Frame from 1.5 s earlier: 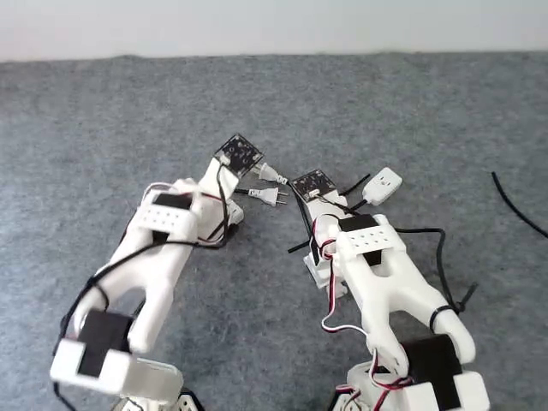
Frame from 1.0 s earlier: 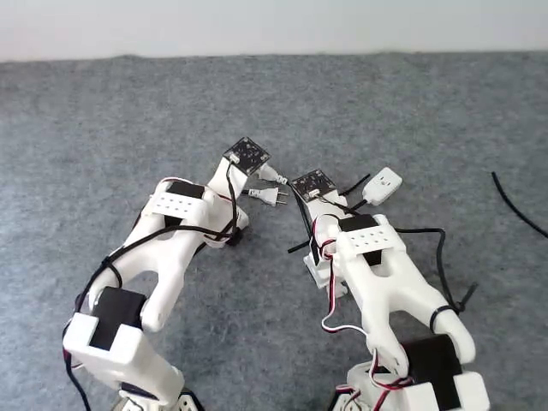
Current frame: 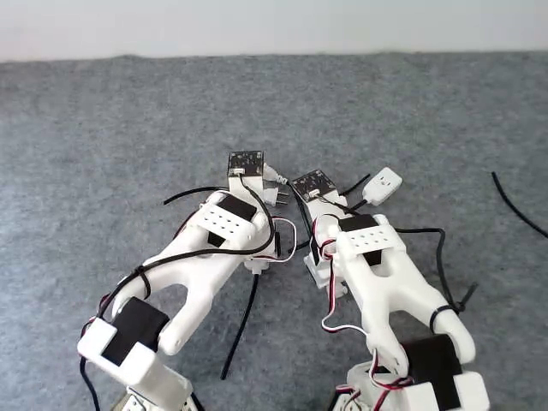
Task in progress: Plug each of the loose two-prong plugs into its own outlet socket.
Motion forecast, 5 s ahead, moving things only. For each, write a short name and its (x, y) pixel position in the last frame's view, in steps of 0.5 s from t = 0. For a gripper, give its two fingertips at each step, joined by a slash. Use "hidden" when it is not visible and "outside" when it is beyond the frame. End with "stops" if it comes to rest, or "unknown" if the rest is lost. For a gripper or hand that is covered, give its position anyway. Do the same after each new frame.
white two-prong plug with black cord: (317, 248) (316, 244) (315, 240) (314, 236) (260, 224) (236, 222) (227, 222) (231, 262) (236, 322) stops
left gripper: (249, 250)/(276, 253) (220, 247)/(248, 249) (190, 243)/(220, 246) (161, 240)/(192, 242) (166, 242)/(195, 247) (172, 235)/(198, 239) (192, 235)/(214, 245) (216, 247)/(236, 265) (183, 246)/(208, 255) (129, 236)/(160, 231) (125, 234)/(155, 226)
right gripper: (327, 284)/(343, 277) (325, 279)/(341, 273) (323, 275)/(339, 268) (320, 270)/(337, 264) (272, 254)/(287, 245) (254, 255)/(269, 244) (249, 257)/(266, 243) (251, 256)/(271, 239) (252, 256)/(277, 238) (249, 262)/(274, 246) (237, 275)/(260, 260)

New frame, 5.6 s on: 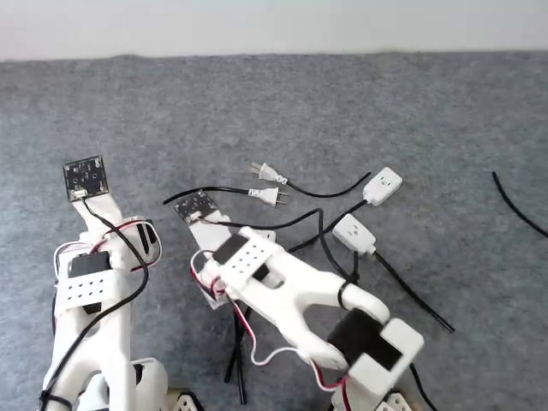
white two-prong plug with black cord: (236, 322) (296, 311) (355, 300) (370, 295) (360, 295) stops
right gripper: (223, 290)/(242, 277) (276, 294)/(289, 279) (330, 297)/(335, 282) (346, 306)/(343, 285) (313, 270)/(310, 240) (320, 286)/(335, 267) (328, 291)/(351, 277) (329, 298)/(351, 284) (329, 308)/(348, 292) (335, 301)/(356, 290) (342, 293)/(366, 289)

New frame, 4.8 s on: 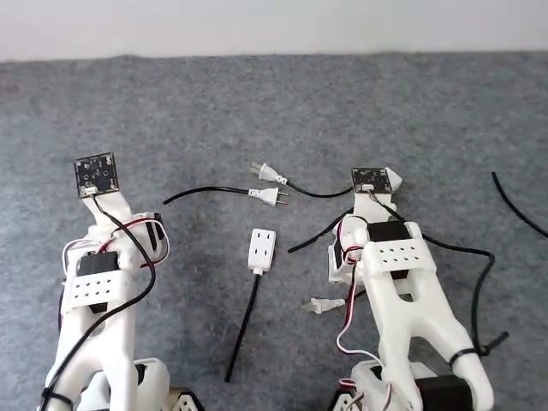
white two-prong plug with black cord: (360, 295) (360, 300) (361, 300) (361, 298) (360, 294) (359, 291) (358, 282) (342, 268) (326, 267) stops
right gripper: (344, 283)/(370, 282) (340, 307)/(361, 299) (341, 307)/(359, 298) (353, 297)/(370, 292) (368, 283)/(384, 283) (365, 281)/(379, 281) (363, 272)/(373, 273) (340, 253)/(349, 252) (318, 249)/(330, 244) (318, 264)/(335, 256) (322, 283)/(341, 273)

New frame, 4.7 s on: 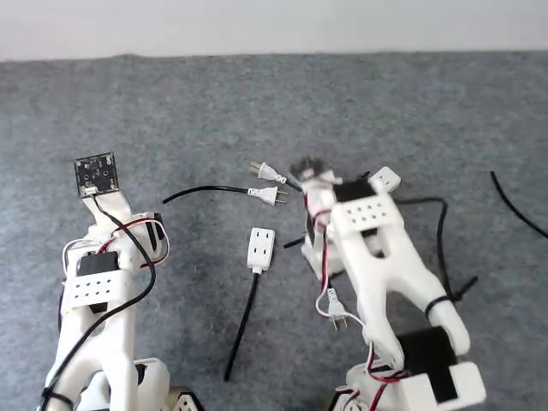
white two-prong plug with black cord: (325, 270) (325, 270) (325, 270) (325, 270) (326, 270) (329, 271) (285, 248) (248, 239) (234, 246) (244, 239) (261, 219)
left gripper: (125, 225)/(158, 215) (125, 225)/(158, 215) (125, 225)/(158, 215) (125, 225)/(158, 215) (125, 225)/(158, 215) (125, 225)/(158, 215) (145, 230)/(176, 227) (164, 238)/(191, 241) (187, 252)/(209, 264) (200, 258)/(222, 271) (180, 238)/(207, 243)
right gripper: (320, 274)/(340, 265) (322, 289)/(342, 279) (325, 304)/(345, 292) (325, 302)/(345, 293) (329, 301)/(345, 294) (332, 302)/(348, 296) (288, 281)/(304, 274) (256, 272)/(271, 262) (247, 276)/(261, 264) (250, 267)/(265, 257) (253, 247)/(270, 240)

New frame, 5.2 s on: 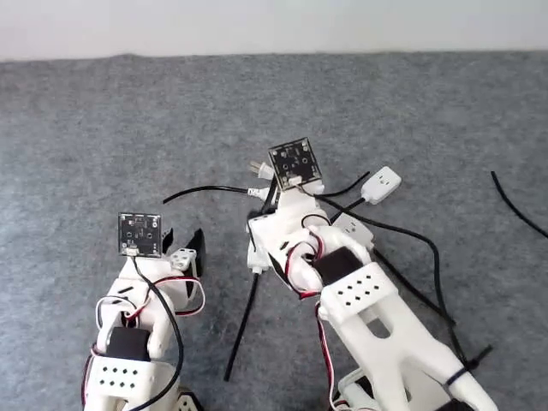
white two-prong plug with black cord: (265, 214) (266, 211) (266, 211) (262, 215) (258, 220) (254, 224) (245, 228) (234, 229) (235, 227) (343, 197) (490, 216)
white two-outlet socket with black cord: (252, 292) (252, 292) (252, 292) (250, 294) (249, 295) (247, 297) (247, 297) (248, 296) (263, 299) (348, 276) (474, 287)
right gripper: (253, 240)/(270, 234) (256, 241)/(273, 235) (256, 241)/(273, 235) (255, 247)/(272, 241) (254, 253)/(270, 246) (253, 259)/(269, 252) (244, 265)/(262, 258) (240, 265)/(259, 258) (247, 264)/(265, 255) (338, 234)/(356, 233) (473, 245)/(489, 254)

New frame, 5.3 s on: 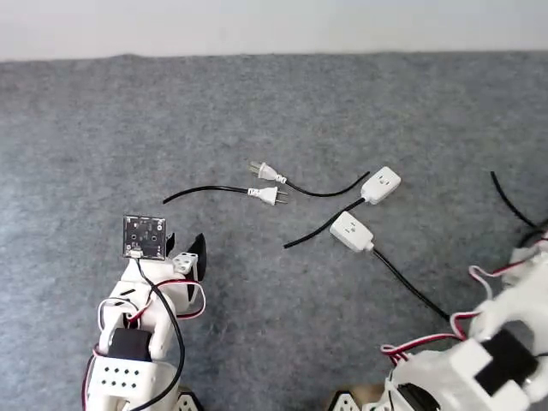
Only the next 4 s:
white two-prong plug with black cord: (538, 241) hidden hidden (515, 259) stops
white two-outlet socket with black cord: (512, 307) hidden hidden (521, 348) stops
white single-outlet socket with black cord: (386, 263) (386, 263) (386, 263) (386, 263) (386, 263) (385, 264) (376, 271) (347, 287) (338, 298)
left gripper: (174, 233)/(201, 234) (174, 233)/(201, 234) (170, 231)/(197, 232) (165, 229)/(193, 230) (159, 226)/(189, 227) (152, 223)/(186, 222) stops
right gripper: (516, 269)/(531, 283) outside outside (379, 210)/(406, 215) (365, 224)/(390, 220) (345, 244)/(367, 228) (333, 252)/(351, 234) (308, 267)/(325, 249) (311, 268)/(333, 246)

